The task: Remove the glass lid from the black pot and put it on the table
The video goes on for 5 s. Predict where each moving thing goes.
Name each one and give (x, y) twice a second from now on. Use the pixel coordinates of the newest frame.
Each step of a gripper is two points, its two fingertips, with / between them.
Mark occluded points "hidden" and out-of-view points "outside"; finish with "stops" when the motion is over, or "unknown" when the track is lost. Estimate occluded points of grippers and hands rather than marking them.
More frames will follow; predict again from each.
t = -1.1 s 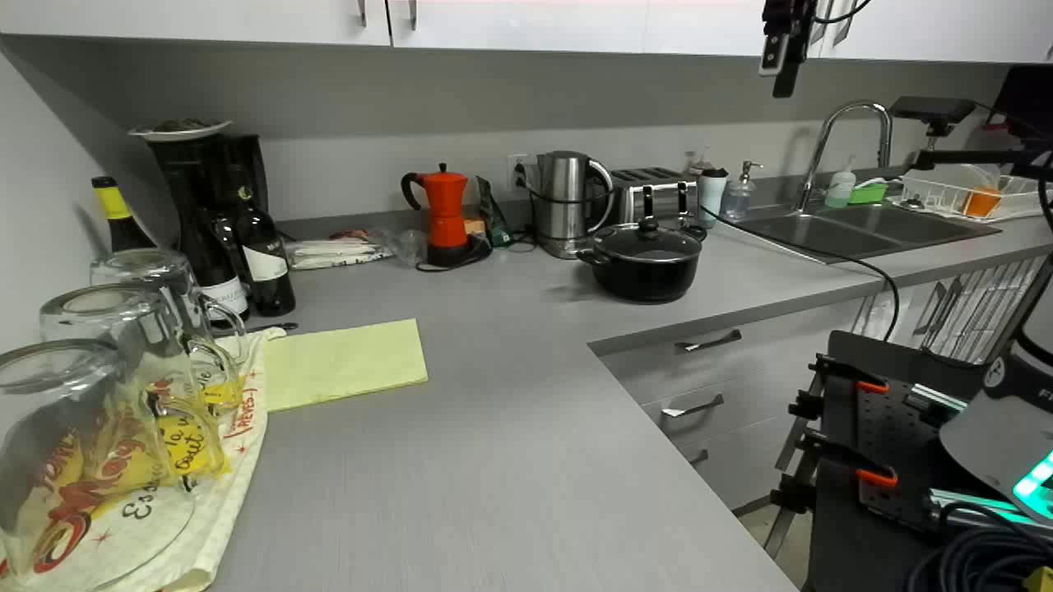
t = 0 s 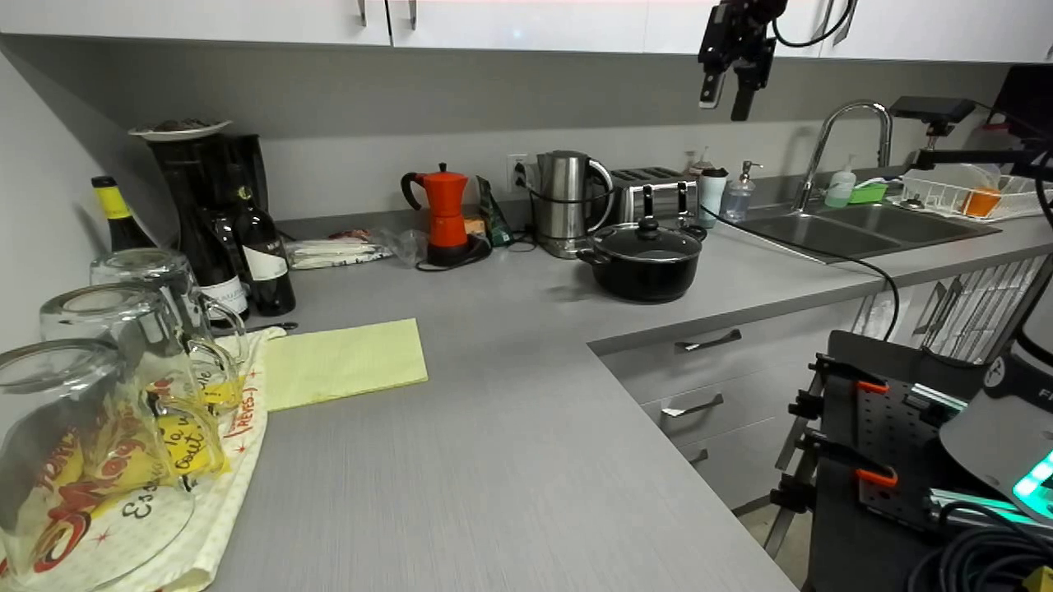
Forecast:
glass pot lid: (648, 243) (648, 243) (648, 243) (648, 243) (648, 243) (648, 243) (648, 243) (647, 243) (640, 240) (632, 211) (601, 219)
robot gripper: (708, 107)/(739, 120) (666, 149)/(711, 155) (639, 180)/(693, 182) (633, 196)/(689, 198) (628, 214)/(682, 217) (625, 225)/(676, 228) (629, 230)/(667, 233) (638, 233)/(654, 235) (633, 230)/(647, 232) (627, 199)/(640, 201) (595, 207)/(610, 208)

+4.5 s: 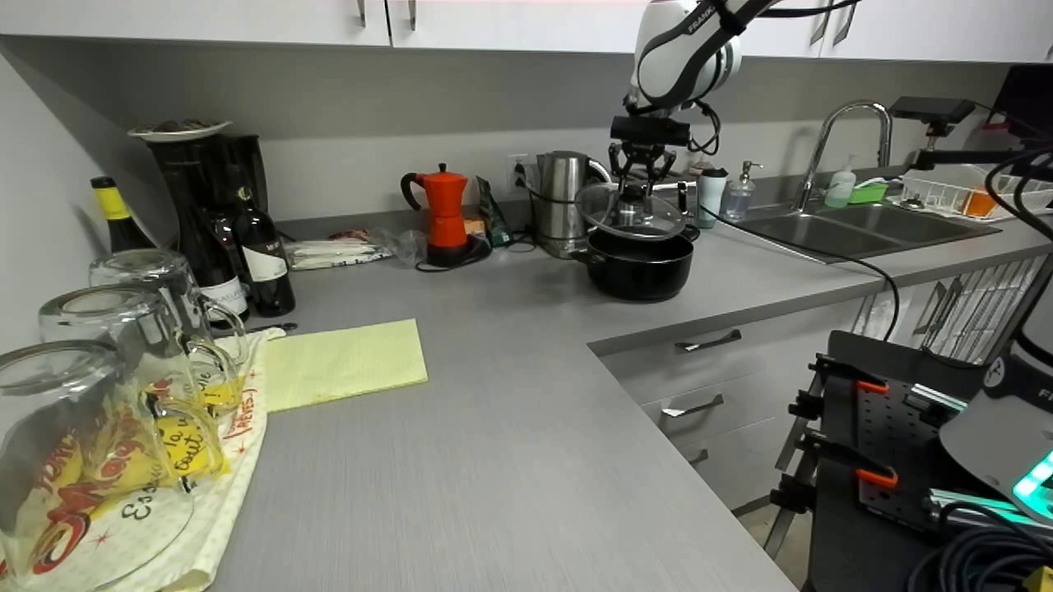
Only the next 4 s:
glass pot lid: (632, 209) (599, 220) (567, 230) (536, 243) (536, 274) (540, 300) (541, 311) stops
robot gripper: (627, 197)/(640, 199) (593, 207)/(607, 209) (560, 217)/(575, 219) (528, 229)/(544, 231) (528, 261)/(544, 261) (532, 290)/(548, 289) (533, 301)/(550, 300) stops

